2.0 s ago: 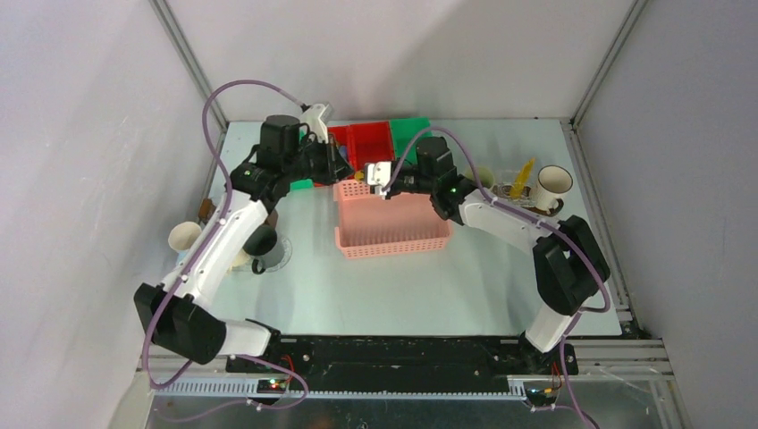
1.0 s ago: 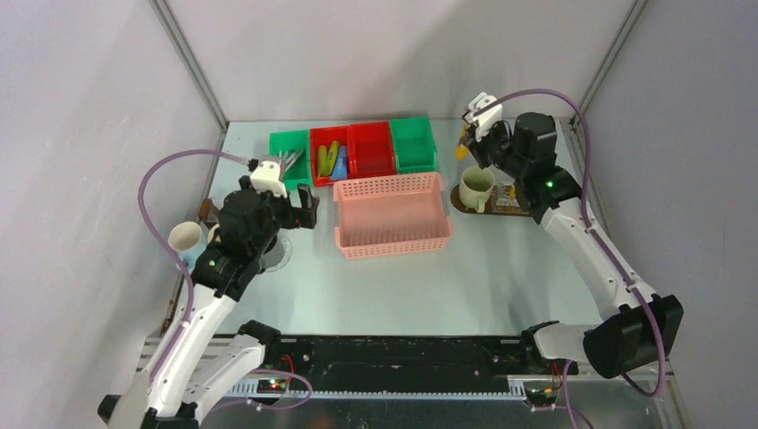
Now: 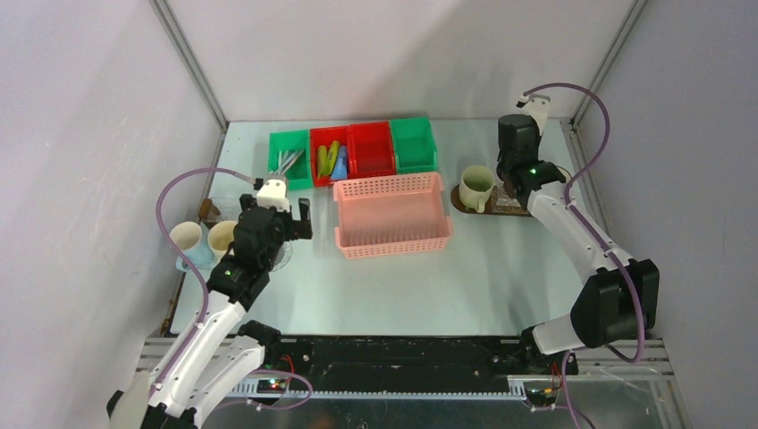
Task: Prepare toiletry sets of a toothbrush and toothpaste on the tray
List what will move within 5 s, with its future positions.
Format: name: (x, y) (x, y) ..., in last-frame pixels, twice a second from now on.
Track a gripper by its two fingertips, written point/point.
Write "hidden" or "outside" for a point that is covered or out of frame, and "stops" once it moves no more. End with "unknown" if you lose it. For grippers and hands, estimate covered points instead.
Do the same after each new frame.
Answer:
robot's left gripper: (271, 207)/(308, 210) (272, 206)/(309, 208) (272, 205)/(309, 209) (272, 205)/(309, 208) (272, 205)/(309, 208) (272, 205)/(309, 208) (273, 205)/(309, 209) (279, 195)/(314, 195) (266, 184)/(293, 173) (265, 179)/(283, 166) (267, 181)/(279, 170)
robot's right gripper: (519, 146)/(521, 147) (521, 153)/(523, 154) (518, 156)/(519, 157) (514, 162)/(516, 163) (511, 166)/(517, 169) (508, 160)/(521, 166) (495, 136)/(523, 143) (482, 147)/(518, 149) (480, 176)/(516, 174) stops

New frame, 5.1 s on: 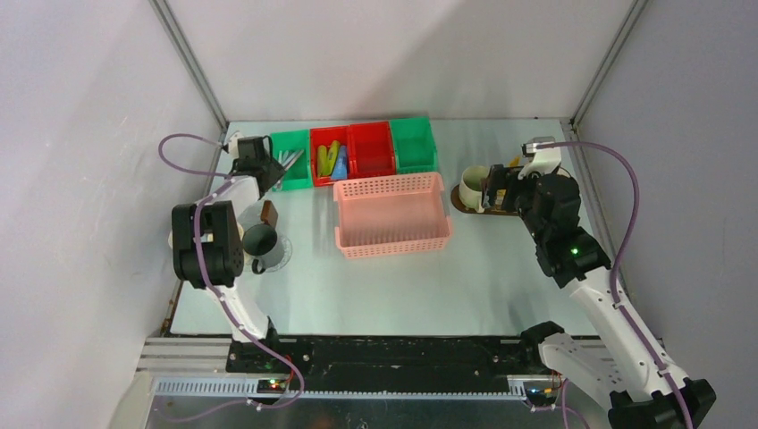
grey toothbrush: (287, 165) (284, 165) (281, 166) (276, 166) (285, 171) (321, 187) (343, 196) (348, 199) (351, 200) (365, 192) (391, 174)
robot's left gripper: (268, 181)/(279, 170) (274, 174)/(279, 169) (274, 170)/(276, 168) (265, 161)/(266, 160) (275, 168)/(277, 168) (310, 185)/(311, 185) (323, 196)/(324, 196) (330, 201)/(332, 201) (331, 201)/(333, 201) (308, 191)/(334, 196) (292, 189)/(325, 199)
robot's right gripper: (484, 178)/(520, 175) (485, 178)/(522, 175) (485, 178)/(521, 175) (475, 177)/(508, 169) (420, 187)/(445, 161) (375, 202)/(387, 170) (346, 214)/(351, 188) (338, 206)/(340, 192) (334, 203)/(334, 200) (346, 197)/(346, 197) (391, 163)/(391, 162)

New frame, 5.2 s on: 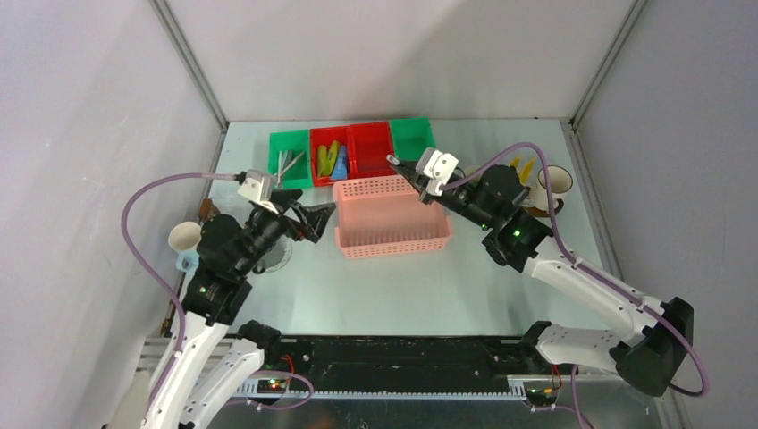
grey toothbrush: (400, 167) (390, 177) (386, 184) (391, 189) (392, 211) (393, 234) (392, 246) (390, 249) (387, 252) (406, 249) (424, 247)
robot's left gripper: (304, 190)/(334, 203) (351, 182)/(373, 205) (387, 199)/(395, 211) (391, 211)/(391, 211) (377, 236)/(377, 236) (374, 256)/(374, 256) (367, 262)/(367, 262) (365, 263)/(365, 263) (364, 265)/(364, 265) (366, 245)/(365, 274) (342, 207)/(359, 246)
robot's right gripper: (392, 162)/(392, 161) (381, 165)/(381, 165) (378, 168)/(378, 168) (386, 183)/(403, 171) (423, 236)/(439, 205) (430, 251)/(430, 223) (417, 247)/(412, 229) (406, 247)/(400, 238) (401, 246)/(398, 243) (410, 247)/(408, 245) (453, 239)/(451, 237)

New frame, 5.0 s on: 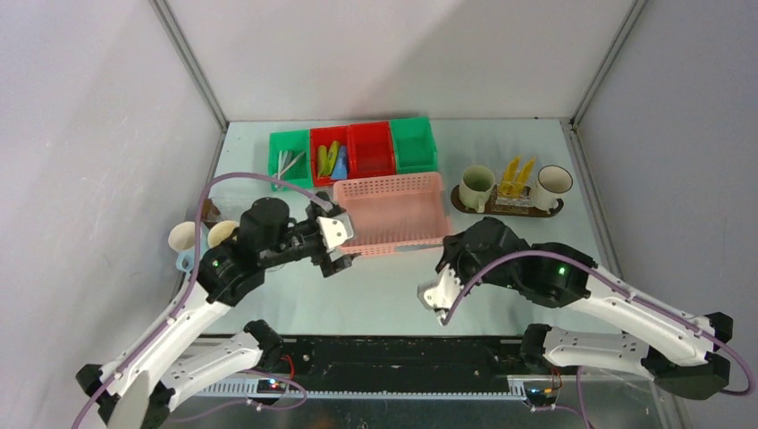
robot's left gripper: (346, 212)/(360, 252) (312, 187)/(344, 213) (282, 184)/(320, 198) (271, 184)/(311, 196) stops
robot's right gripper: (446, 242)/(445, 239) (519, 221)/(520, 217) (552, 202)/(553, 199) (564, 205)/(566, 203) (555, 202)/(557, 200) (553, 201)/(555, 199) (549, 202)/(550, 200) (546, 202)/(547, 199) (544, 200)/(546, 198) (541, 203)/(547, 194) (536, 200)/(552, 177)

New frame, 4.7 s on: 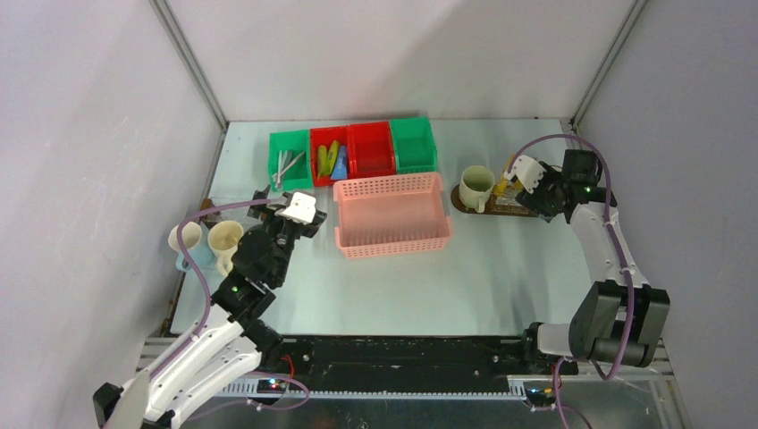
robot's left gripper: (270, 185)/(309, 198) (270, 185)/(309, 198) (266, 174)/(306, 181) (253, 162)/(290, 157) (262, 170)/(286, 159) (265, 179)/(276, 169) (275, 181)/(282, 174) (275, 181)/(281, 175) (279, 179)/(280, 178) (275, 174)/(276, 173) (263, 166)/(264, 164)
robot's right gripper: (537, 206)/(549, 188) (529, 196)/(554, 165) (508, 185)/(543, 156) (498, 198)/(537, 176) (498, 210)/(537, 186) (495, 216)/(533, 193) (498, 214)/(536, 192) (498, 214)/(536, 193) (498, 214)/(536, 193) (498, 214)/(537, 193) (484, 216)/(521, 190)

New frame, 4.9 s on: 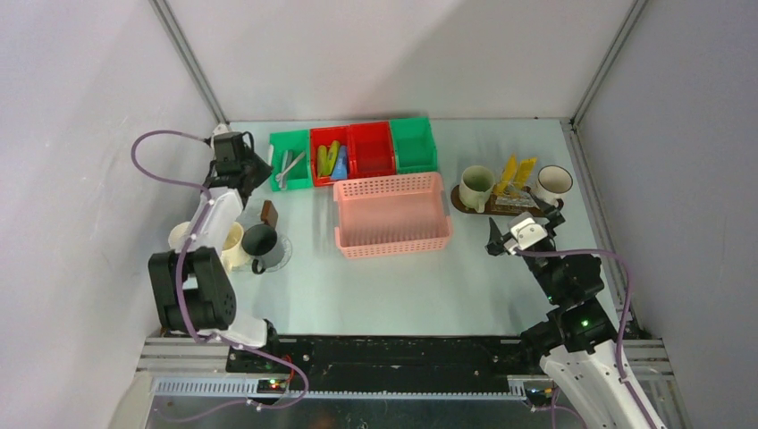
white toothbrush: (269, 164) (272, 152) (325, 155) (372, 165) (395, 173) (405, 179) (415, 186) (422, 188) (425, 181) (456, 193) (486, 213)
robot's left gripper: (268, 169)/(269, 168) (269, 167)/(271, 166) (310, 175)/(312, 175) (353, 187)/(354, 187) (388, 203)/(390, 203) (396, 208)/(397, 208) (398, 208)/(399, 208) (402, 212)/(403, 212) (408, 217)/(410, 217) (392, 206)/(416, 213) (321, 183)/(353, 187)
robot's right gripper: (490, 216)/(527, 192) (473, 205)/(509, 179) (432, 220)/(461, 187) (415, 197)/(446, 178) (416, 183)/(432, 184) (415, 193)/(426, 197) (413, 195)/(423, 200) (413, 192)/(423, 197) (414, 190)/(414, 190) (452, 193)/(452, 193) (481, 221)/(481, 222)

